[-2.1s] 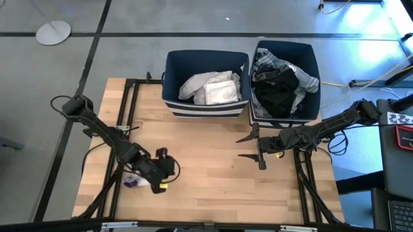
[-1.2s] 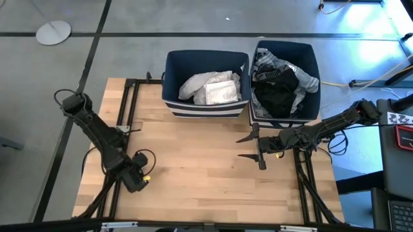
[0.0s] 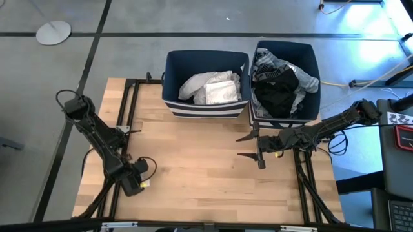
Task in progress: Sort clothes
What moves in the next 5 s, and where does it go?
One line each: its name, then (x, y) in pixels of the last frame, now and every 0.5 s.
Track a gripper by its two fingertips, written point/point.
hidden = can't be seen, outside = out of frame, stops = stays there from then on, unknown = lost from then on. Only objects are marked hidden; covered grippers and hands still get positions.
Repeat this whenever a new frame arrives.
white and purple sock: (138, 180) (166, 175) (185, 178) (196, 181) (200, 180) (200, 176) (202, 153) (212, 93) (217, 77) (221, 78) (223, 78)
robot's left gripper: (138, 177)/(139, 180) (166, 175)/(166, 176) (185, 175)/(185, 176) (198, 179)/(197, 181) (201, 176)/(200, 178) (201, 175)/(200, 178) (184, 160)/(184, 171) stops
robot's right gripper: (237, 154)/(236, 141) (233, 158)/(231, 146) (218, 171)/(215, 158) (207, 181)/(203, 169) (207, 186)/(202, 176) (203, 178)/(202, 176) (203, 165)/(203, 163) (213, 91)/(214, 90) (217, 72)/(219, 69) (224, 83)/(232, 70) (243, 123)/(246, 109)

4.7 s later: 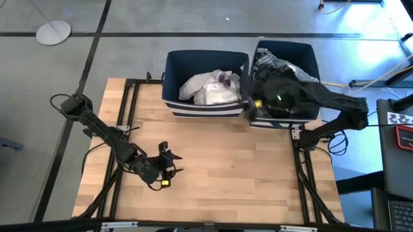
robot's left gripper: (182, 159)/(183, 169) (183, 158)/(184, 168) (184, 147)/(184, 158) (180, 137)/(181, 147) (179, 131)/(180, 141) (178, 134)/(178, 142) (169, 124)/(170, 128) (162, 124)/(162, 127) stops
robot's right gripper: (234, 99)/(241, 84) (246, 142)/(246, 135) (245, 151)/(245, 151) (246, 155)/(246, 155) (251, 154)/(251, 153) (257, 151)/(257, 151) (257, 150)/(257, 150) (257, 149)/(256, 149) (255, 148)/(255, 148) (258, 144)/(258, 144) (261, 147)/(261, 146)

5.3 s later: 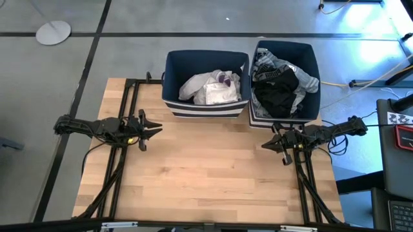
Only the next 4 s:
robot's right gripper: (262, 147)/(261, 146) (261, 146)/(261, 146) (261, 146)/(261, 146) (269, 161)/(269, 160) (266, 157)/(266, 156) stops

